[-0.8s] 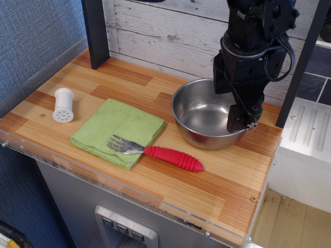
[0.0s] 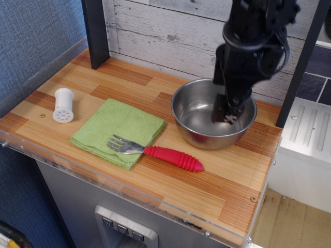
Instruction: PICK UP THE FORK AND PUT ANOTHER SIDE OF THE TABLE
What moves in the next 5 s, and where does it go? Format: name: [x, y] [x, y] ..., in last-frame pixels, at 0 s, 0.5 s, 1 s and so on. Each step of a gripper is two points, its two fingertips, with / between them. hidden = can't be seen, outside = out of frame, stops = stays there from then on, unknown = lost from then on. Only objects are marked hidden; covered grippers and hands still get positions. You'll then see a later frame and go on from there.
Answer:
fork with red handle: [156, 154] [156, 154] [156, 154] [156, 154] [156, 154] [155, 148] [153, 142] [152, 127] [151, 80] [151, 54] [135, 61]
steel bowl: [214, 114] [214, 114] [214, 114] [214, 114] [217, 112] [219, 112] stops
black robot gripper: [218, 121]/[220, 86] [185, 139]/[193, 104] [152, 157]/[167, 121] [154, 173]/[169, 137] [159, 174]/[170, 145] [158, 164]/[167, 142] [158, 155]/[165, 139] [157, 138]/[162, 127] [156, 89]/[161, 79] [156, 62]/[160, 53] [140, 70]/[144, 61]

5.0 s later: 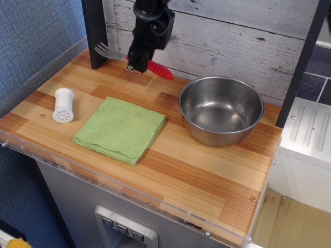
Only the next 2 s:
fork with red handle: [135, 61] [150, 82] [151, 84] stops
black robot gripper: [140, 70]/[144, 61] [154, 91]/[160, 81] [154, 96]/[163, 80] [155, 97]/[167, 75] [155, 86]/[167, 65]

